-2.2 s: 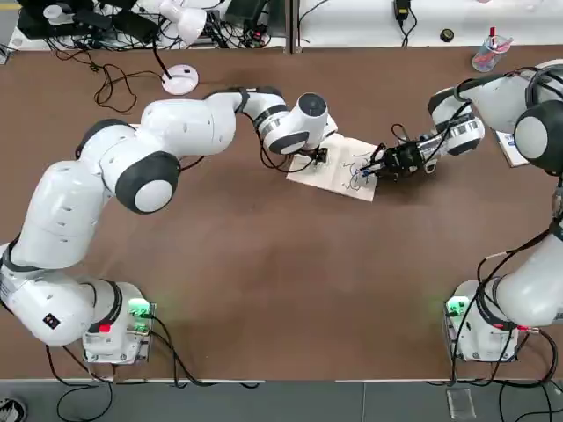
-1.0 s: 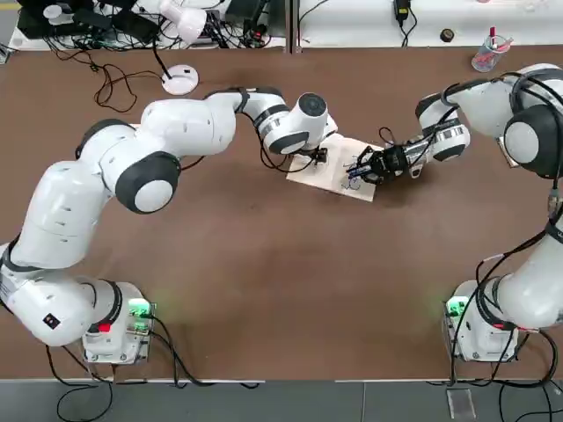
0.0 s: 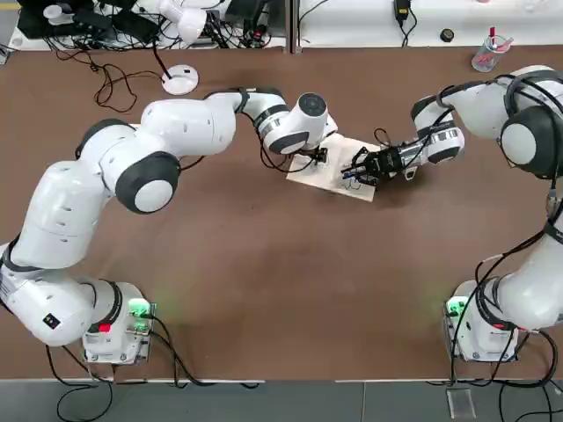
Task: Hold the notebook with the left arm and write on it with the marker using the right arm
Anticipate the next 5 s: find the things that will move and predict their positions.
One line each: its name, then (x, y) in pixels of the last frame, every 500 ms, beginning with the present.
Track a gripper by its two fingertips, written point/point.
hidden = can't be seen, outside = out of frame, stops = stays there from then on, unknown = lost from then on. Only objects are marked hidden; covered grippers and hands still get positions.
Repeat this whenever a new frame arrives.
blue and white marker: (354, 172) (355, 166) (381, 155) (406, 145) (429, 135) (447, 128) (466, 121) (475, 118) (471, 120) (469, 121) (467, 122)
left gripper: (314, 163)/(318, 164) (314, 163)/(318, 164) (314, 157)/(319, 158) (313, 151)/(319, 152) (304, 139)/(313, 140) (281, 116)/(298, 117) (258, 93)/(283, 94) (231, 72)/(263, 73) (198, 54)/(233, 54) (154, 41)/(191, 41) (104, 36)/(143, 36)
right gripper: (343, 171)/(347, 177) (346, 164)/(349, 171) (372, 153)/(377, 157) (399, 141)/(405, 143) (422, 132)/(429, 131) (440, 125)/(447, 124) (458, 118)/(465, 116) (468, 115)/(475, 112) (464, 117)/(471, 114) stops

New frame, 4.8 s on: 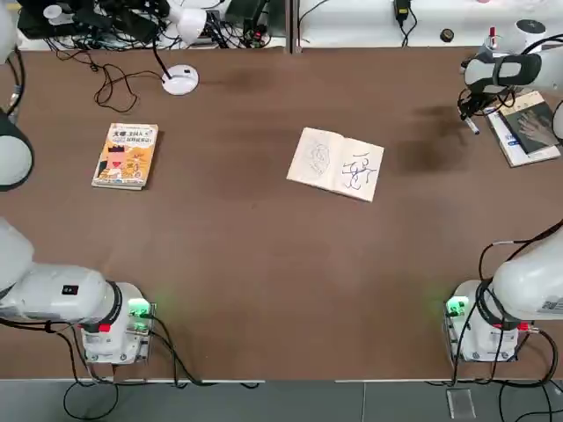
blue and white marker: (469, 121) (464, 124) (457, 129) stops
left gripper: (123, 36)/(161, 36) (75, 36)/(115, 37) (42, 38)/(84, 39) (41, 38)/(84, 39) (41, 39)/(84, 40) (44, 40)/(88, 42) (62, 45)/(105, 47) (80, 51)/(119, 55) (75, 49)/(113, 53) (57, 43)/(99, 45) (52, 41)/(94, 43)
right gripper: (462, 119)/(469, 116) (460, 119)/(470, 116) (458, 119)/(473, 116) (446, 110)/(467, 107) (434, 101)/(460, 98) (441, 78)/(473, 73) (469, 47)/(507, 39) (487, 24)/(531, 16) (498, 18)/(545, 11) (508, 20)/(556, 14) (498, 24)/(545, 19)

